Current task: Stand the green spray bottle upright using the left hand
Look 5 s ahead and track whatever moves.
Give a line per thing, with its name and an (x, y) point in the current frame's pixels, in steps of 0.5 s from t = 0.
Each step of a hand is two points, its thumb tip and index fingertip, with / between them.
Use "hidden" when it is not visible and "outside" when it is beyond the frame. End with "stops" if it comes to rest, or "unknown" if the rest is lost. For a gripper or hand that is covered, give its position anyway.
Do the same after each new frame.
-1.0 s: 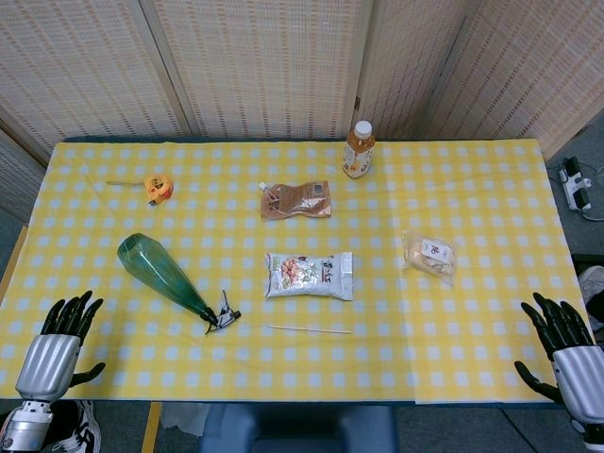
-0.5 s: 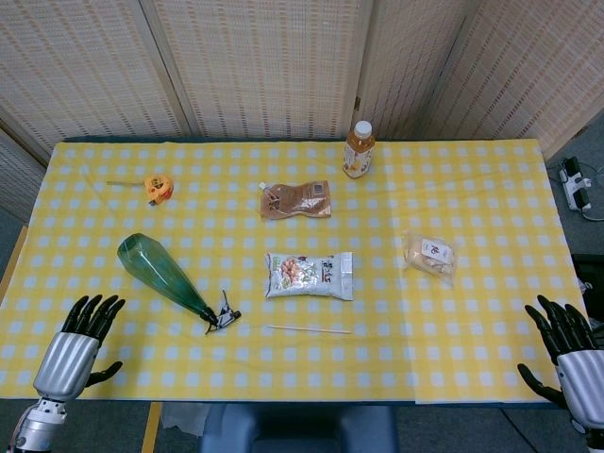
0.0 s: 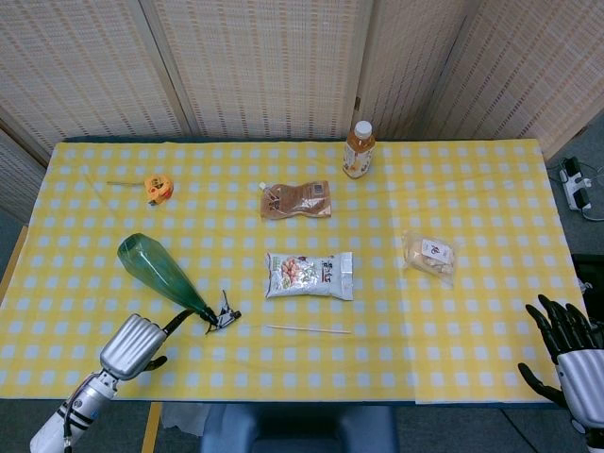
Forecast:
green spray bottle: (170, 279) (170, 279) (170, 279) (172, 274) (174, 263) (167, 256) (167, 280) (161, 285) (161, 284) (168, 271) (166, 271)
left robot hand: (166, 358)/(192, 310) (185, 330)/(207, 296) (188, 318)/(207, 289) (190, 310)/(204, 284) (184, 296)/(189, 270) (161, 285)/(156, 252) (154, 292)/(150, 266) (148, 288)/(146, 265) (149, 286)/(146, 264) (147, 292)/(138, 239) (135, 291)/(122, 229)
right robot hand: (520, 363)/(527, 305) (527, 358)/(537, 299) (534, 354)/(546, 294) stops

